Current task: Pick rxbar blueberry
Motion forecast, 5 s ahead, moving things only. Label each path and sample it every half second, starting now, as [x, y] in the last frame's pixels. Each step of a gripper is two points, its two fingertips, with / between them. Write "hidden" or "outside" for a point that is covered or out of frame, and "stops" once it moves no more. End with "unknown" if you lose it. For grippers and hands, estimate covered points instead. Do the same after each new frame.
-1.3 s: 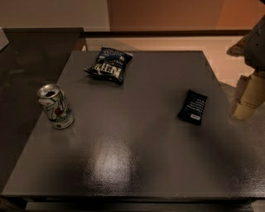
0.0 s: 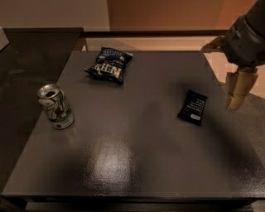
dark blue snack bar: [193, 107] [193, 107] [193, 107] [193, 107] [193, 107] [193, 107] [193, 107] [193, 107] [198, 110] [195, 106] [195, 101]
robot gripper: [202, 50]/[230, 109] [189, 58]/[227, 115] [180, 69]/[226, 118] [177, 78]/[228, 118] [175, 83]/[230, 118] [175, 86]/[231, 118] [175, 87]/[232, 118] [181, 98]/[217, 117] [185, 105]/[209, 116] [187, 103]/[206, 113] [187, 97]/[205, 108]

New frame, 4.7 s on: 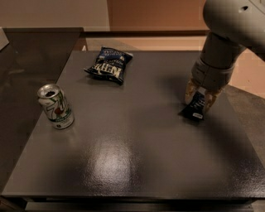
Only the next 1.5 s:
dark blue snack bar: [194, 105] [195, 99] [196, 90] [198, 80]
robot gripper: [187, 102]/[205, 112] [187, 95]/[205, 106] [188, 85]/[206, 97] [190, 74]/[207, 88]

